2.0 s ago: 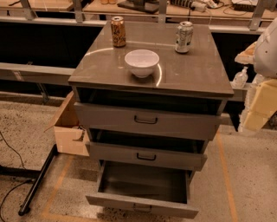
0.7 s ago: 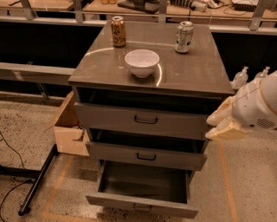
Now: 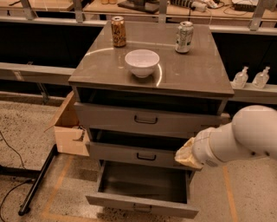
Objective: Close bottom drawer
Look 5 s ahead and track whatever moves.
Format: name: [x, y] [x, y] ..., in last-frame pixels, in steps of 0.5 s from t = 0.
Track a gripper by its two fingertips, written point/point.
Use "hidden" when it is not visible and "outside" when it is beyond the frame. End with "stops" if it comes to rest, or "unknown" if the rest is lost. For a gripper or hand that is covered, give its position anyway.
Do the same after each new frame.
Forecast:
robot gripper with yellow fingers: [177, 153]/[175, 159] [177, 149]/[176, 153] [176, 149]/[175, 153] [169, 162]/[168, 166] [160, 179]/[159, 183] [153, 188]/[152, 192] [148, 190]/[147, 195] [146, 193]/[146, 197] [144, 195]/[144, 199] [140, 200]/[139, 204] [134, 205]/[133, 209]

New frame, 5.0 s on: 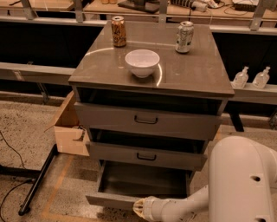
gray drawer with black handle: [143, 189] [143, 189] [143, 189] [144, 188] [144, 187] [145, 181] [145, 177] [145, 174] [145, 171] [145, 169] [145, 167]
robot gripper with yellow fingers: [134, 205]/[133, 209] [127, 205]/[127, 209] [122, 204]/[122, 208] [120, 203]/[119, 207] [120, 202]/[119, 206] [122, 195]/[122, 198] [125, 189]/[124, 193] [126, 185]/[126, 188] [127, 181]/[126, 185] [127, 178]/[126, 181] [127, 174]/[126, 177]

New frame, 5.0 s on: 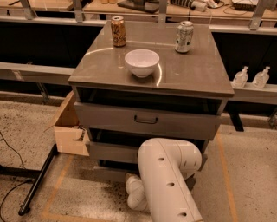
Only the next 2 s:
robot gripper with yellow fingers: [127, 174]/[126, 177] [126, 172]/[125, 175] [126, 171]/[125, 174] [130, 176]/[129, 179] [136, 183]/[135, 187]

